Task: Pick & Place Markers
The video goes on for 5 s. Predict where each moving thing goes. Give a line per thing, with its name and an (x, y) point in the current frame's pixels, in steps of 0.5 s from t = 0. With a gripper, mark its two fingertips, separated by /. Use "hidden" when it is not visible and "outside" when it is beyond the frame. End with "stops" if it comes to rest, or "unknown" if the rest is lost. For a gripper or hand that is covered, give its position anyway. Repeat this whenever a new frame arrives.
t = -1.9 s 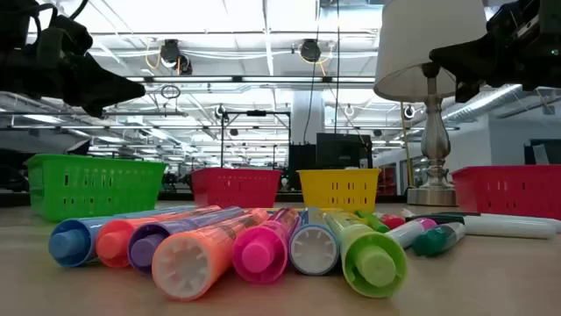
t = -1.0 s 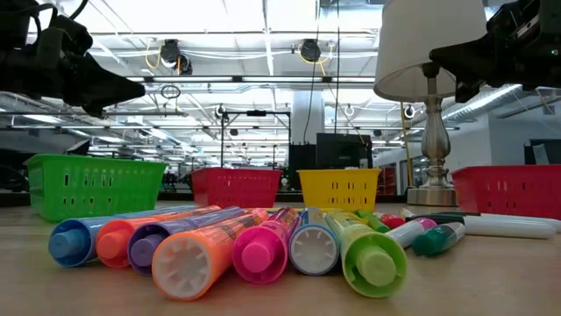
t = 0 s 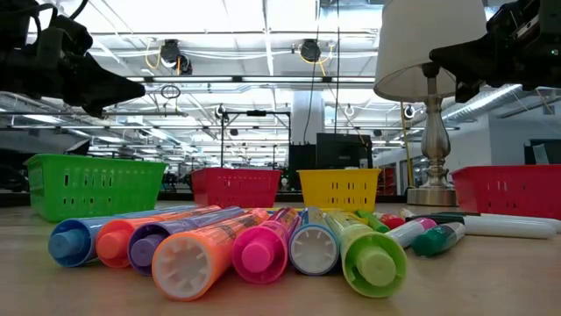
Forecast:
robot's left gripper: (145, 91)/(144, 89) (145, 91)/(144, 89) (145, 91)/(144, 89) (145, 91)/(144, 89) (145, 64)/(144, 59) (155, 54)/(154, 47) (161, 60)/(164, 55) (173, 110)/(183, 102) (204, 142)/(215, 134) (174, 164)/(219, 144) (128, 199)/(174, 191)

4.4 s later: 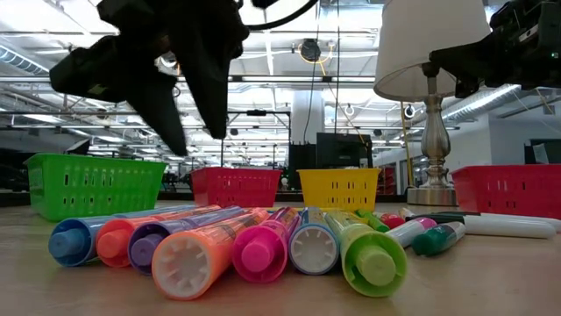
blue Sharpie highlighter: (110, 232) (110, 232) (110, 232) (105, 231) (84, 229) (80, 171) (101, 26) (145, 54) (152, 82) (110, 109) (89, 141)
robot's left gripper: (185, 159)/(221, 141) (134, 196)/(183, 185) (133, 204)/(175, 197) (109, 231)/(152, 229) (86, 242)/(121, 242) (102, 204)/(112, 202) (130, 43)/(133, 40) (161, 94)/(159, 95) (156, 70)/(151, 70) (111, 122)/(102, 122) (96, 147)/(83, 148)
robot's right gripper: (433, 77)/(433, 77) (433, 77)/(433, 77) (433, 77)/(433, 77) (433, 77)/(433, 77) (434, 77)/(434, 77) (434, 77)/(434, 77) (434, 76)/(434, 76) (433, 80)/(433, 80) (432, 86)/(432, 86) (433, 95)/(433, 95) (432, 95)/(432, 95)

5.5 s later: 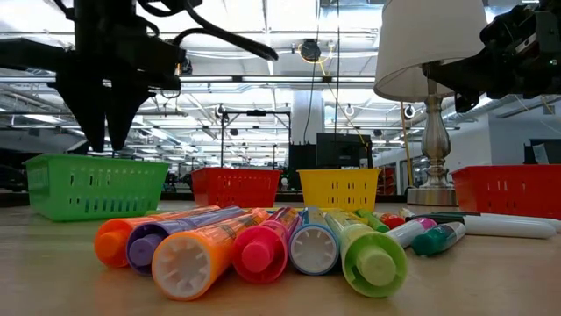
orange highlighter: (145, 233) (145, 233) (145, 233) (145, 233) (145, 233) (145, 233) (145, 233) (145, 233) (145, 233) (145, 233) (92, 237)
purple highlighter: (175, 237) (175, 237) (175, 237) (175, 237) (175, 237) (175, 237) (175, 237) (175, 237) (175, 237) (175, 237) (115, 255)
orange highlighter with white end: (206, 252) (206, 252) (206, 252) (206, 252) (206, 252) (206, 252) (206, 252) (206, 252) (206, 252) (206, 252) (192, 257)
pink highlighter: (265, 245) (265, 245) (265, 245) (265, 245) (265, 245) (265, 245) (265, 245) (265, 245) (265, 245) (265, 245) (256, 254)
blue highlighter with white end: (313, 241) (313, 241) (313, 241) (313, 241) (313, 241) (313, 241) (313, 241) (313, 241) (313, 241) (313, 241) (316, 261)
robot's left gripper: (116, 150)/(98, 152) (158, 7)/(157, 6) (165, 43)/(165, 43) (159, 91)/(159, 91) (163, 77)/(162, 75) (164, 76)/(163, 76) (165, 86)/(164, 85) (166, 90)/(166, 90) stops
robot's right gripper: (432, 95)/(432, 95) (433, 96)/(433, 96) (433, 93)/(433, 93) (434, 79)/(434, 79) (406, 67)/(406, 67) (328, 125)/(328, 125) (300, 163)/(296, 162) (313, 200)/(310, 197) (303, 198)/(300, 196) (308, 240)/(305, 234) (308, 240)/(307, 238)

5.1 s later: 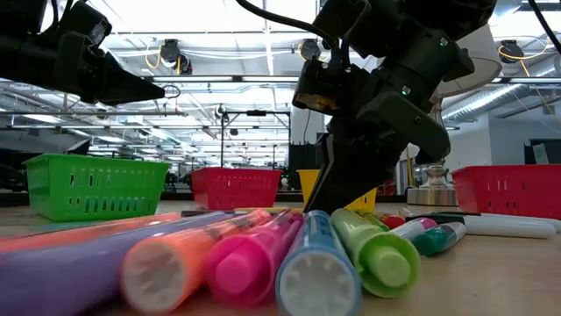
black-capped grey marker: (244, 215) (248, 182) (279, 98) (323, 2) (380, 24) (378, 27) (356, 33) (317, 58) (275, 95) (233, 132) (227, 160)
orange highlighter: (75, 239) (47, 246) (30, 251) stops
purple highlighter: (95, 262) (90, 267) (87, 271) stops
pink highlighter: (252, 257) (263, 261) (269, 263) stops
blue highlighter with white end: (317, 268) (334, 271) (344, 273) stops
lime green highlighter: (377, 252) (387, 252) (394, 253) stops
robot's left gripper: (166, 91)/(165, 90) (166, 91)/(166, 90) (166, 91)/(166, 90) (166, 90)/(166, 89) (167, 88)/(166, 87) (167, 88)/(166, 87) (167, 88)/(166, 87) (169, 55)/(169, 53) (168, 44)/(168, 42) stops
robot's right gripper: (308, 240)/(307, 239) (299, 227)/(299, 226) (281, 106)/(281, 106) outside (403, 45)/(403, 46) (398, 55)/(397, 56) (387, 60)/(386, 61) (313, 67)/(313, 68) (248, 88)/(249, 88) (240, 143)/(241, 144) (239, 161)/(240, 162)

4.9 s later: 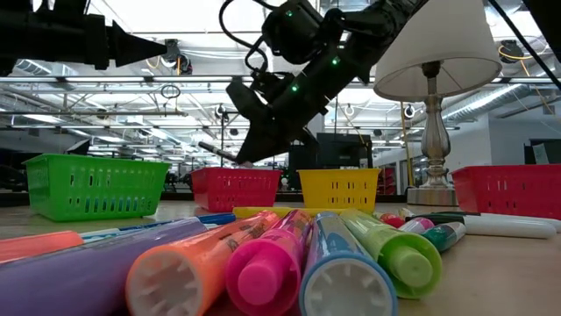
black-capped grey marker: (225, 155) (231, 178) (230, 186) stops
robot's left gripper: (166, 45)/(167, 46) (166, 46)/(167, 45) (164, 41)/(164, 41) (159, 35)/(159, 35) (161, 20)/(161, 17) (169, 57)/(169, 54) (178, 65)/(178, 63) outside outside stops
robot's right gripper: (239, 162)/(240, 162) (235, 162)/(240, 164) (229, 125)/(234, 128) outside (403, 36)/(403, 36) (415, 64)/(415, 64) (414, 36)/(414, 36) stops

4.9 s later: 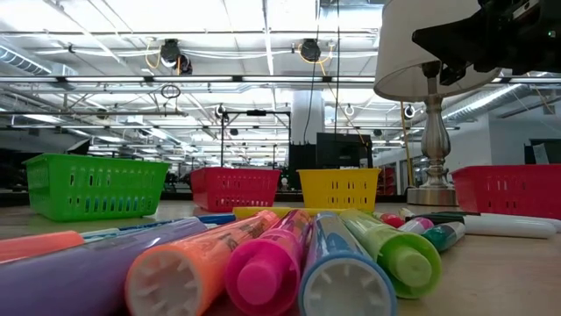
orange highlighter: (28, 251) (28, 251) (28, 251) (37, 249) (55, 245) (80, 239) (87, 238) stops
robot's left gripper: outside outside outside outside outside outside outside outside (134, 5)/(134, 5) outside outside
robot's right gripper: (415, 36)/(415, 36) (414, 37)/(414, 37) (414, 37)/(414, 37) (414, 37)/(414, 37) (414, 41)/(414, 41) (414, 43)/(414, 43) (414, 44)/(414, 44) (414, 44)/(414, 44) (414, 48)/(414, 48) (414, 55)/(414, 55) (402, 74)/(402, 74)

